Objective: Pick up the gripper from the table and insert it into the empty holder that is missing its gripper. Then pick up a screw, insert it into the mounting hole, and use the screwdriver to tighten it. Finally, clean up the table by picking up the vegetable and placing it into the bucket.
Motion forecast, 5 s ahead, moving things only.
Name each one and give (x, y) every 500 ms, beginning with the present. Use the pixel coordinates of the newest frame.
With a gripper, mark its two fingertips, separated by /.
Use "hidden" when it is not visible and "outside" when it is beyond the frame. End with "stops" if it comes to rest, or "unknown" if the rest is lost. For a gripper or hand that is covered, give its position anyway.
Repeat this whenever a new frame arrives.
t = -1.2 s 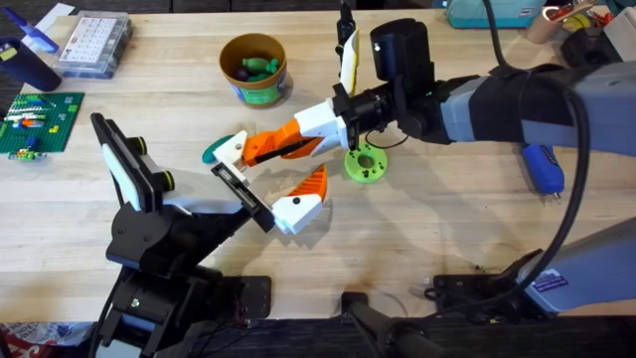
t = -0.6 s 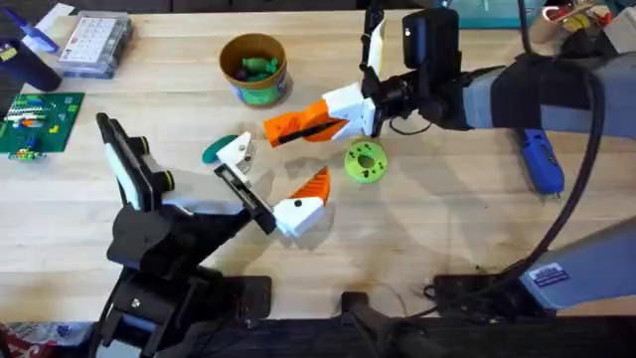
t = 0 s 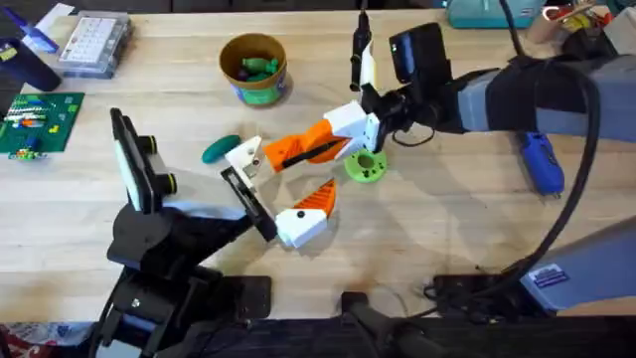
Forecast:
orange gripper finger: (292, 149) (288, 157) (285, 157) (281, 156) (276, 155) (271, 154) (268, 151) stops
right gripper: (281, 163)/(303, 160) (278, 172)/(301, 167) (275, 170)/(299, 166) (270, 169)/(294, 165) (263, 168)/(287, 164) (257, 168)/(280, 163) (253, 166)/(275, 161) (249, 164)/(272, 159) stops

